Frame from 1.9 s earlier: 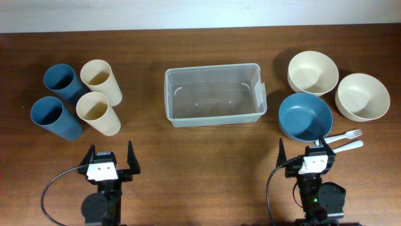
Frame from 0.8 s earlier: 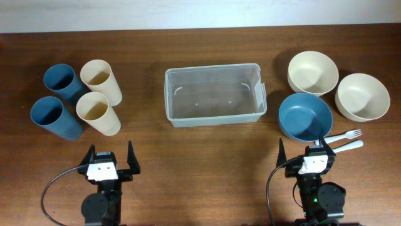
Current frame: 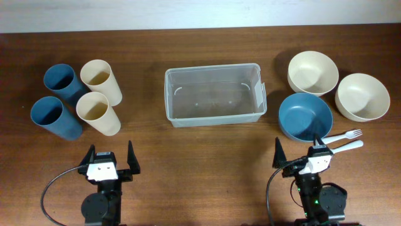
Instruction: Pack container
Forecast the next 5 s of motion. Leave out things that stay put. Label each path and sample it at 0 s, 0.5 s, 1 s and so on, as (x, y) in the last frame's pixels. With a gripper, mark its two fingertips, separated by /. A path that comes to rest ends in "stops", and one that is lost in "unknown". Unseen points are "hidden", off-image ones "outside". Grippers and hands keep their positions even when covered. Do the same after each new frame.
blue bowl: (305, 117) (305, 117) (305, 117) (305, 117) (305, 117) (305, 117) (305, 117) (305, 117) (305, 117) (300, 115) (298, 109)
cream bowl: (313, 73) (313, 73) (313, 73) (313, 73) (313, 73) (313, 73) (313, 73) (313, 73) (313, 73) (313, 73) (319, 63)
robot's right gripper: (277, 138)/(310, 133) (297, 134)/(335, 133) (300, 114)/(339, 116) (347, 105)/(367, 135) (328, 114)/(341, 142) (322, 113)/(336, 139) (310, 110)/(331, 131) (310, 114)/(332, 134) (307, 114)/(329, 134) (308, 118)/(322, 131) (315, 125)/(315, 125)

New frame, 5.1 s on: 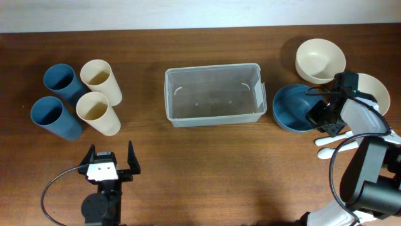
blue bowl: (298, 108) (296, 110) (294, 111) (294, 111) (294, 111) (294, 111) (293, 110) (295, 109) (305, 99) (293, 89) (254, 81)
robot's right gripper: (314, 126)/(314, 126) (311, 130)/(311, 130) (336, 100)/(336, 100) (319, 107)/(332, 117) (309, 115)/(321, 125) (306, 117)/(315, 125) (305, 119)/(311, 124) (308, 125)/(308, 125) (321, 117)/(321, 117) (321, 103)/(321, 103) (275, 90)/(275, 90)

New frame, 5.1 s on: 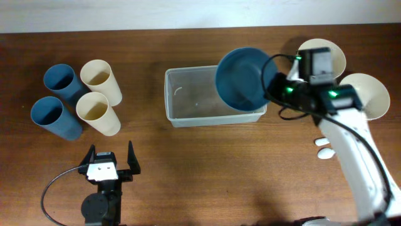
blue bowl: (246, 79) (229, 85) (231, 82) (230, 88) (230, 94) stops
robot's right gripper: (268, 90)/(268, 90) (250, 95)/(250, 95) (250, 93)/(250, 93) (249, 95)/(251, 96) (247, 91)/(251, 93) (298, 57)/(325, 78) (371, 92)/(384, 123) (378, 105)/(389, 135) (372, 104)/(384, 132) (371, 103)/(382, 129) (362, 101)/(373, 126)

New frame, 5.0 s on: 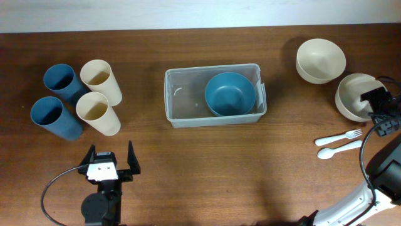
cream bowl: (362, 97) (362, 97) (360, 96) (358, 96) (361, 98) (391, 94) (366, 59) (313, 66) (259, 75) (232, 82) (229, 89)
robot's right gripper: (362, 101)/(374, 127) (365, 105)/(374, 123) (364, 107)/(372, 124) (367, 114)/(368, 118) (371, 119)/(371, 119) (393, 119)/(393, 119) (367, 80)/(367, 80) (281, 71)/(281, 71) (256, 82)/(256, 82) (255, 87)/(255, 87) (248, 89)/(253, 90)

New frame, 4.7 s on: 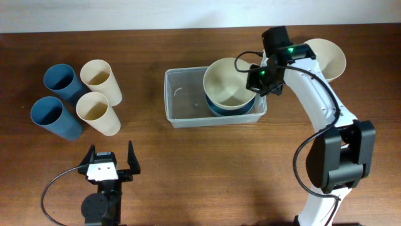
cream bowl: (230, 84) (229, 93) stops
robot's right gripper: (252, 89)/(252, 89) (248, 88)/(253, 89) (252, 57)/(278, 67) (330, 45)/(350, 69) (322, 53)/(338, 76) (321, 59)/(335, 84) (321, 64)/(335, 88) (321, 64)/(335, 87) (318, 64)/(333, 86) (315, 68)/(331, 90) (315, 68)/(330, 90)

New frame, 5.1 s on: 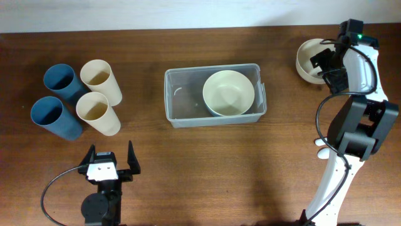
cream bowl: (321, 61) (321, 61) (321, 61) (321, 61) (321, 61) (321, 61) (321, 61) (321, 61) (317, 62) (312, 61) (319, 37)
robot's right gripper: (315, 68)/(329, 90) (314, 67)/(327, 90) (312, 72)/(326, 95) (310, 76)/(324, 99) (312, 74)/(325, 97) (313, 73)/(325, 93) (318, 76)/(323, 85) (319, 75)/(324, 83) (322, 81)/(322, 81) (322, 82)/(322, 82) (336, 48)/(336, 48)

